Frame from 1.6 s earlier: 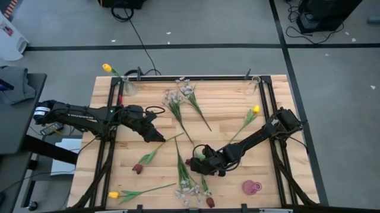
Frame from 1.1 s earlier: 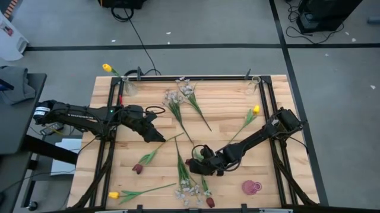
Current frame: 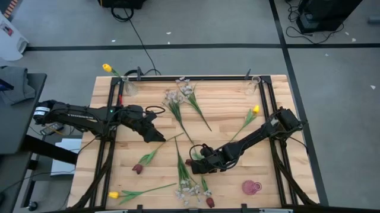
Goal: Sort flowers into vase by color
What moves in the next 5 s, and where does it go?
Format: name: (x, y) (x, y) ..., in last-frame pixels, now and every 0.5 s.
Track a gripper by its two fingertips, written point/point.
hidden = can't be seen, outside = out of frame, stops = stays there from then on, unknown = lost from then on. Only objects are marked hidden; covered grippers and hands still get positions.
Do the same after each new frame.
dark red tulip: (204, 180) (206, 179) (209, 178) (201, 166) (187, 142) (174, 114) (176, 111) (176, 113) stops
robot's left gripper: (164, 137)/(166, 141) (163, 137)/(166, 141) (171, 130)/(165, 138) (173, 112)/(169, 128) (174, 101)/(175, 115) (170, 101)/(173, 111) (169, 101)/(171, 110) (174, 112)/(176, 121) (174, 111)/(176, 119) (175, 114)/(176, 120) (175, 114)/(177, 120)
robot's right gripper: (198, 173)/(202, 173) (199, 172)/(200, 172) (203, 174)/(203, 174) (203, 161)/(203, 161) (177, 125)/(177, 125) (176, 102)/(176, 102) stops

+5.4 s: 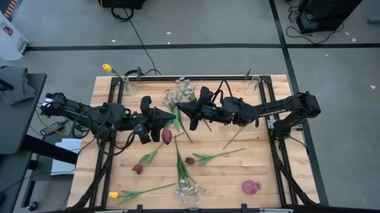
dark red tulip: (175, 115) (169, 103) (163, 90) (160, 73) (194, 67) (217, 65) (233, 65) (240, 66) (243, 68) (244, 69) (245, 72)
robot's left gripper: (177, 117)/(177, 120) (176, 115)/(176, 115) (167, 92)/(167, 92) (159, 76)/(159, 77) (196, 63)/(196, 63) (217, 61)/(217, 61) (234, 62)/(234, 63) (241, 62)/(241, 62) (242, 64)/(243, 65) (243, 64)/(243, 64) (244, 69)/(244, 69)
robot's right gripper: (176, 104)/(176, 104) (177, 101)/(177, 104) (180, 90)/(179, 96) (216, 98)/(217, 95) (258, 93)/(254, 88) (258, 97)/(256, 92) (263, 110)/(269, 107) (264, 108)/(270, 106) (263, 105)/(268, 103) stops

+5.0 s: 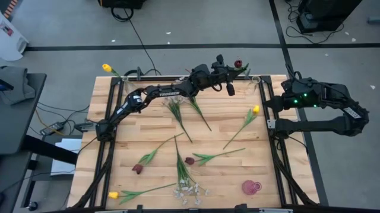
dark red tulip: (245, 72) (245, 73) (244, 75) (244, 76) (245, 77) (247, 76) (248, 79) (248, 79) (249, 79) (249, 72) (254, 68)
robot's left gripper: (244, 69)/(244, 69) (244, 67)/(244, 67) (243, 67)/(243, 68) (243, 67)/(244, 69) (243, 65)/(245, 70) (247, 64)/(249, 69) (247, 64)/(250, 71) (244, 62)/(248, 66) (247, 66)/(252, 71) (241, 63)/(247, 63) (246, 71)/(251, 73)
robot's right gripper: (262, 104)/(268, 102) (262, 103)/(267, 101) (261, 102)/(267, 100) (261, 102)/(266, 100) (259, 100)/(264, 99) (258, 96)/(261, 95) (257, 98)/(260, 97) (257, 98)/(260, 97) (256, 96)/(259, 96) (256, 95)/(258, 94) (256, 94)/(258, 92)

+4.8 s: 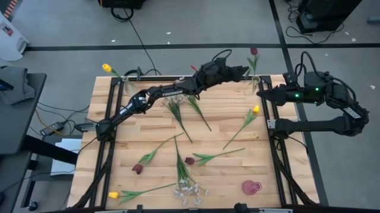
robot's left gripper: (242, 66)/(248, 68) (246, 99)/(243, 101) (198, 99)/(201, 107) (166, 88)/(172, 96) (134, 73)/(141, 80) (122, 81)/(128, 89) (140, 109)/(142, 118) (153, 126)/(153, 134) (152, 125)/(153, 133) (150, 118)/(152, 127) (150, 117)/(152, 126)
robot's right gripper: (256, 94)/(258, 93) (257, 100)/(258, 96) (255, 107)/(258, 101) (234, 132)/(236, 123) (224, 145)/(226, 135) (225, 162)/(225, 152) (215, 165)/(216, 156) (211, 158)/(213, 149) (216, 159)/(217, 151) (216, 152)/(217, 149) (217, 155)/(217, 155)

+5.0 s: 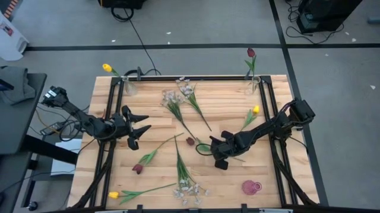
dark red tulip: (214, 150) (203, 146) (239, 80) (271, 64) (268, 53) (266, 46) (265, 45) (266, 49) (267, 53) (265, 56) (261, 61)
robot's left gripper: (150, 117)/(152, 126) (150, 117)/(152, 126) (149, 115)/(151, 124) (144, 107)/(148, 114) stops
robot's right gripper: (217, 154)/(217, 154) (207, 151)/(207, 151) (239, 90)/(239, 90) (275, 68)/(275, 68) (268, 59)/(268, 59) (262, 55)/(262, 55) (265, 49)/(265, 49) (268, 51)/(268, 51) (265, 55)/(265, 55) (262, 58)/(263, 58) (261, 59)/(262, 59)

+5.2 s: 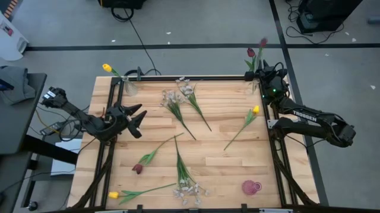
robot's left gripper: (143, 105)/(147, 111) (140, 102)/(145, 108) (139, 101)/(141, 103) (150, 115)/(148, 115) (156, 151)/(155, 159) (152, 150)/(156, 157) (148, 146)/(152, 153) (154, 147)/(157, 154) (153, 146)/(157, 152) (157, 149)/(161, 155) (153, 147)/(157, 153)
robot's right gripper: (260, 60)/(263, 59) (261, 60)/(265, 59) (263, 61)/(267, 60) (244, 73)/(246, 70) (222, 100)/(222, 98) (209, 120)/(210, 118) (210, 124)/(210, 122) (211, 126)/(210, 124) stops

